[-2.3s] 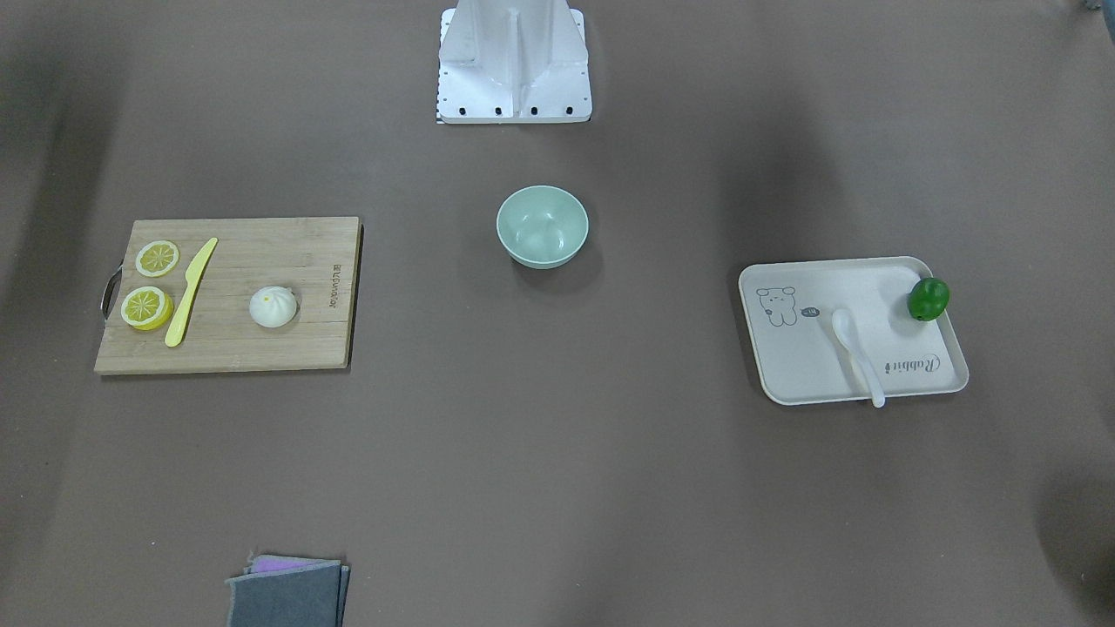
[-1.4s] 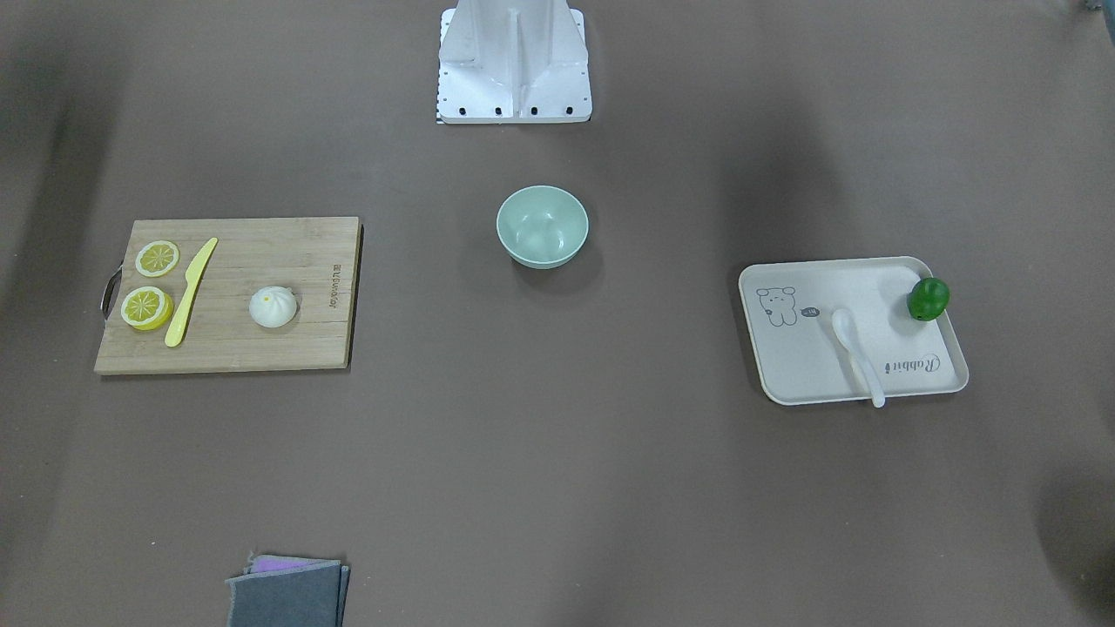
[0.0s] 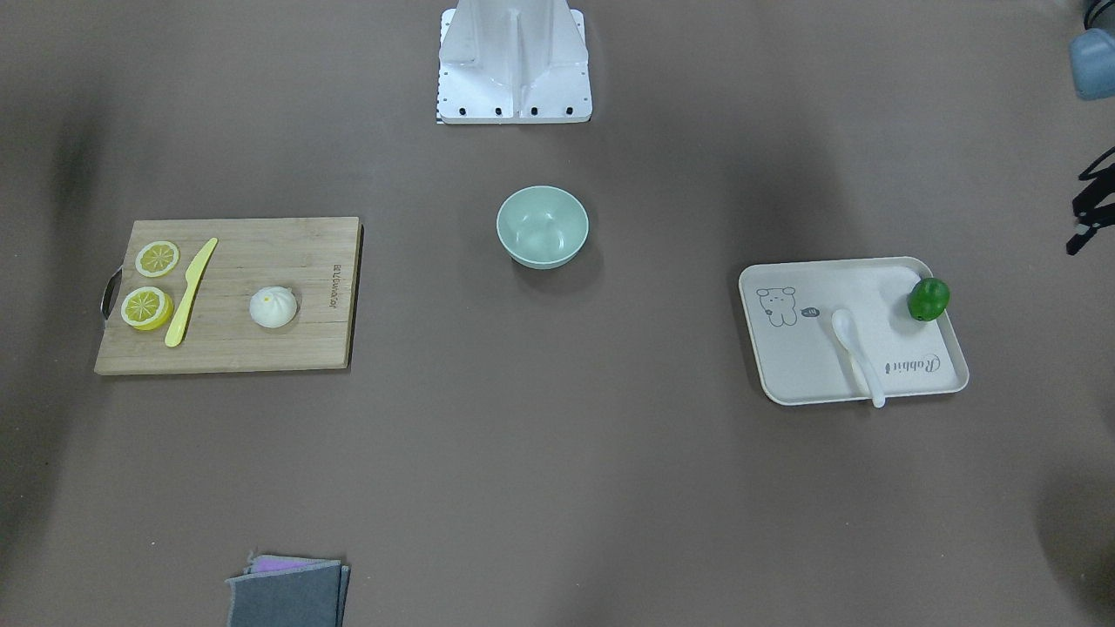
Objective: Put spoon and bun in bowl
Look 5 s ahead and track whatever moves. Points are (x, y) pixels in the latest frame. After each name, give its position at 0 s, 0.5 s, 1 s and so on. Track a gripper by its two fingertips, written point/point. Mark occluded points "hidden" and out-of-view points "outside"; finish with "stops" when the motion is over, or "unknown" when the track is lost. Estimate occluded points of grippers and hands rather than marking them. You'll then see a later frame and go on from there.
white spoon: (857, 354) (857, 354) (856, 354) (854, 356) (851, 358) (839, 354) (822, 347) (754, 324) (666, 295) (577, 266) (547, 253)
white rectangular tray: (852, 331) (852, 331) (849, 331) (842, 330) (835, 329) stops
green lime: (929, 298) (929, 298) (929, 298) hidden hidden hidden hidden hidden hidden (906, 301) (906, 301)
robot's left gripper: outside/(1072, 254) (1019, 320)/(951, 302) (919, 354)/(858, 346) (884, 373)/(835, 367) (869, 377)/(832, 372) (847, 371)/(836, 369) (828, 362)/(818, 360) (723, 317)/(713, 315) (598, 274)/(588, 273) (560, 253)/(550, 252) (580, 241)/(530, 229)
robot's right gripper: outside (63, 248)/outside (133, 269)/(67, 266) (149, 271)/(83, 268) (149, 271)/(83, 268) (149, 270)/(83, 267) (150, 268)/(84, 266) (155, 266)/(89, 263) (161, 264)/(95, 262) (165, 264)/(99, 262) (170, 263)/(104, 262)

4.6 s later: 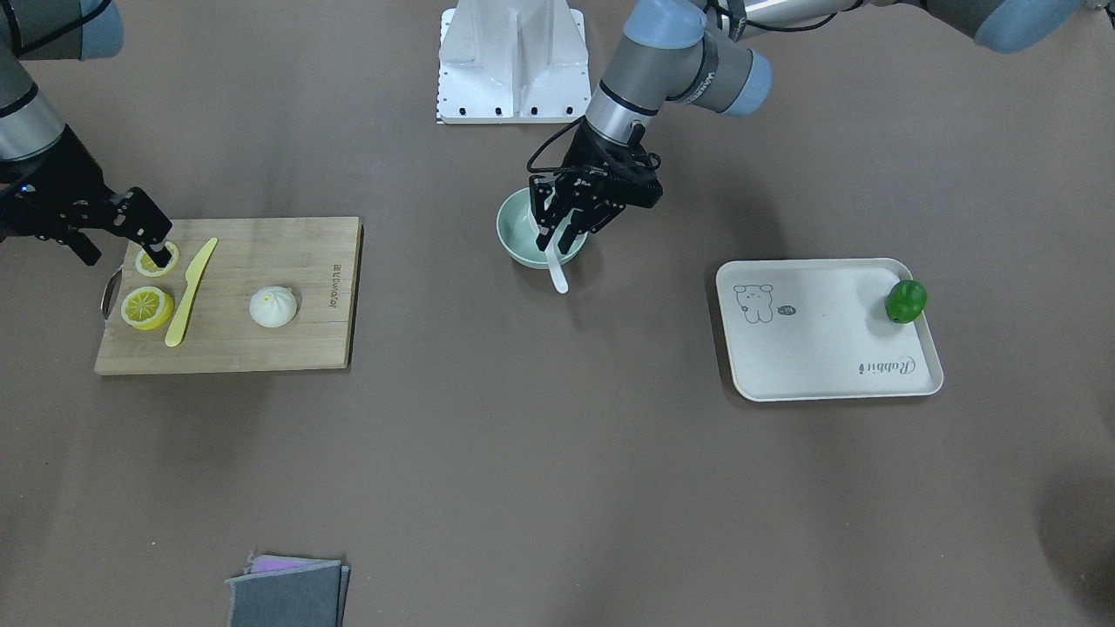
white bun: (274, 307) (274, 307) (274, 307) (274, 307) (279, 307) (288, 308) (342, 295) (417, 258) (492, 220) (548, 195) (546, 207)
robot's left gripper: (559, 251)/(546, 249) (599, 235)/(541, 219) (804, 278)/(736, 258) (949, 292)/(875, 267) (957, 289)/(882, 265) (955, 291)/(880, 266) (953, 291)/(879, 267) (951, 293)/(876, 268) (951, 296)/(878, 273) stops
robot's right gripper: (166, 264)/(100, 262) (174, 262)/(108, 262) (223, 277)/(153, 272) (287, 290)/(226, 284) (289, 302)/(251, 297) (291, 302)/(275, 301) (360, 287)/(352, 286) (485, 218)/(479, 217) (537, 184)/(531, 184) (563, 174)/(548, 175) (578, 181)/(521, 184)

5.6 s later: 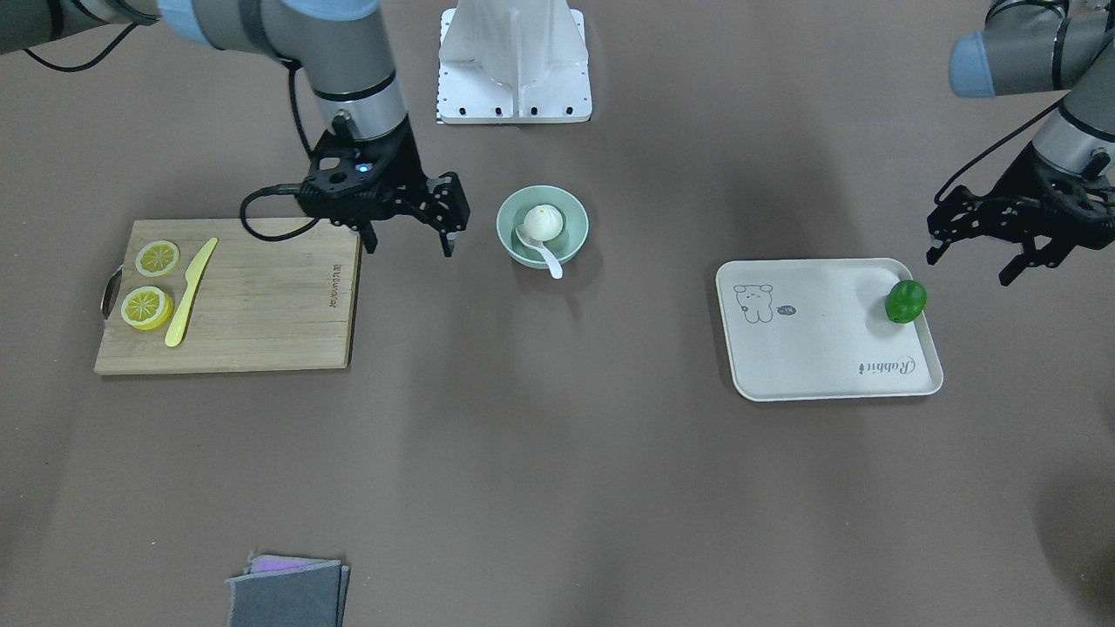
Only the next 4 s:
robot's left gripper: (1002, 281)/(933, 262) (1107, 246)/(1035, 228) outside outside stops
robot's right gripper: (448, 252)/(377, 250) (286, 292)/(207, 296) (44, 288)/outside outside outside outside outside outside outside

